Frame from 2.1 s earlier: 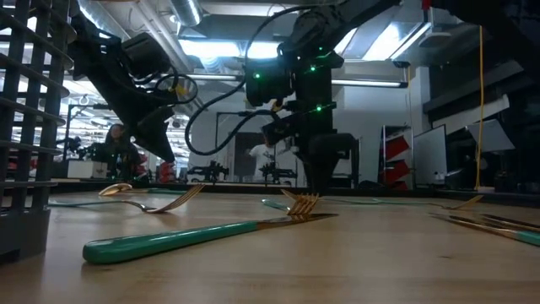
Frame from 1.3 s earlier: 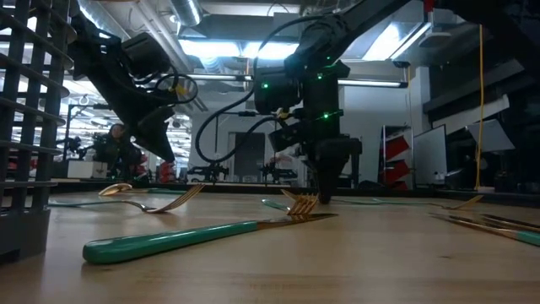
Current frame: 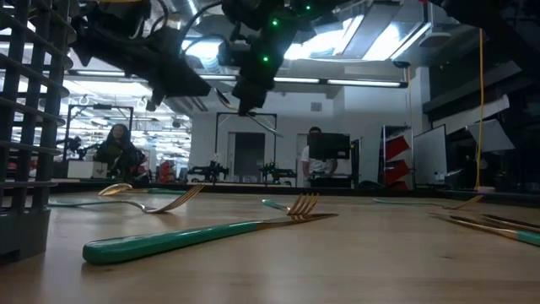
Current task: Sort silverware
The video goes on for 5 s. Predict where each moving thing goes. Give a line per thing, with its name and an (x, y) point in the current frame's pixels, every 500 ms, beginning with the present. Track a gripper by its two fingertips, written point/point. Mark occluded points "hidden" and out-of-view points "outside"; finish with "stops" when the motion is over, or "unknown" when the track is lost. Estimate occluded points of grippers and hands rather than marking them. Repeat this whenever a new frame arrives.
green-handled gold spoon: (246, 115) (240, 114) (234, 113) (234, 113) (235, 114) (235, 116) (230, 99) hidden hidden hidden hidden
robot's left gripper: (209, 92)/(211, 89) (209, 90)/(213, 84) (208, 88)/(213, 82) (205, 88)/(211, 82) (208, 91)/(208, 91) (209, 92)/(209, 92) (204, 75)/(204, 75) (169, 6)/(169, 6) outside outside outside
robot's right gripper: (240, 107)/(240, 106) (228, 99)/(228, 99) (222, 96)/(222, 96) (219, 97)/(220, 97) (218, 98)/(218, 98) (217, 99)/(219, 99) (248, 86)/(251, 84) (308, 59)/(310, 59) (342, 92)/(346, 93) (336, 106)/(339, 109) (331, 97)/(333, 102)

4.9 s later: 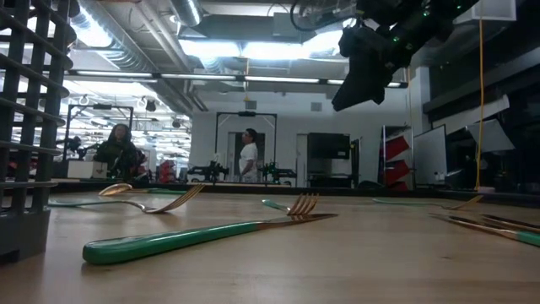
green-handled gold fork: (429, 203) (429, 203) (429, 203) (429, 203) (429, 203) (429, 203) (429, 203) (429, 203) (429, 203) (427, 203) (406, 190)
robot's left gripper: outside outside outside (190, 15)/(183, 7) (199, 71)/(198, 66) (199, 77)/(200, 71) stops
robot's right gripper: (331, 97)/(333, 102) (331, 97)/(333, 102) (344, 109)/(347, 114) (408, 147)/(410, 149) (462, 177)/(464, 177) (475, 173)/(467, 169) (489, 180)/(478, 173) (485, 196)/(474, 187) (483, 207)/(473, 197) (464, 202)/(463, 200) (450, 188)/(450, 187)

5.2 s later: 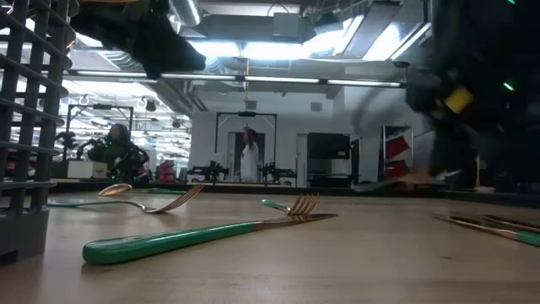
green-handled gold fork: (394, 182) (302, 95) (259, 61) (241, 48) (242, 53) (240, 54) (235, 53) hidden hidden hidden hidden
robot's left gripper: (205, 65)/(206, 59) (226, 64)/(226, 62) (243, 44)/(243, 43) (263, 26)/(263, 24) (283, 37)/(283, 34) (281, 43)/(281, 43) (277, 39)/(277, 39) outside outside outside outside
robot's right gripper: (428, 167)/(428, 167) (328, 74)/(328, 74) (286, 25)/(286, 25) (280, 16)/(280, 16) (284, 21)/(283, 21) (286, 23)/(286, 24) (286, 16)/(285, 26) (303, 0)/(300, 10) (316, 4)/(313, 14) (290, 10)/(289, 20) (279, 18)/(279, 29)

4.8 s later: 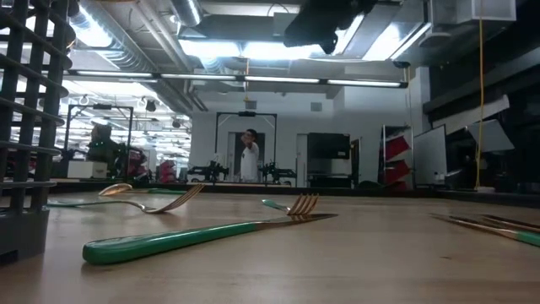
gray plastic cutlery basket: (25, 127) (25, 127) (17, 115) (16, 116) (15, 119) (14, 122) (12, 126) stops
robot's left gripper: outside outside outside outside outside outside outside outside outside outside (212, 3)/outside
robot's right gripper: (284, 25)/(283, 35) outside outside outside outside outside outside outside (352, 36)/(341, 39) (366, 81)/(354, 86) (422, 119)/(403, 127)

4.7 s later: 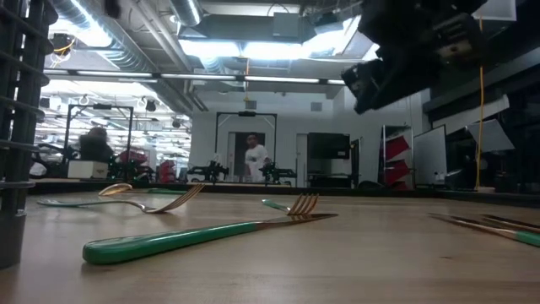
green-handled gold knife: (511, 234) (511, 234) (511, 234) (510, 234) (508, 234) (506, 234) (504, 234) (502, 234) (499, 234) (498, 234) (482, 235)
green-handled gold knife: (533, 227) (533, 227) (533, 227) (532, 228) (529, 229) (526, 229) (524, 230) (522, 230) (520, 230) (518, 230) (510, 230)
robot's left gripper: outside (225, 21)/(226, 12) (239, 68)/(241, 62) (239, 67)/(240, 62) (239, 67)/(240, 62) (238, 68)/(240, 63) (237, 72)/(238, 67) (236, 74)/(238, 70) (236, 74)/(238, 69) (234, 78)/(235, 73) (233, 80)/(234, 76)
robot's right gripper: (372, 97)/(358, 102) (439, 112)/(426, 127) (488, 130)/(501, 147) outside (519, 219)/(538, 226) (484, 215)/(500, 219) (443, 208)/(456, 210) (467, 167)/(477, 171) outside outside outside

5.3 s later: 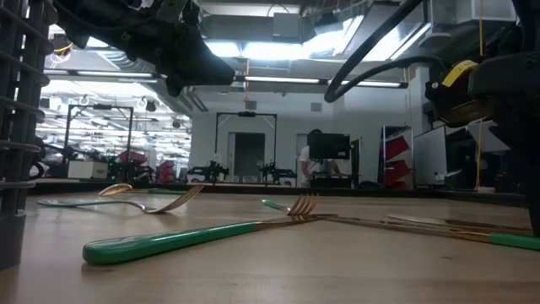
green-handled gold knife: (503, 230) (471, 223) (449, 219) stops
robot's right gripper: (526, 251)/(529, 250) (456, 217)/(459, 217) (442, 202)/(442, 202) (439, 172)/(440, 172) (442, 179)/(444, 180) (448, 208)/(449, 203) (449, 218)/(450, 214) (454, 224)/(454, 223) (450, 224)/(451, 223) (455, 214)/(454, 207) (462, 227)/(461, 224)

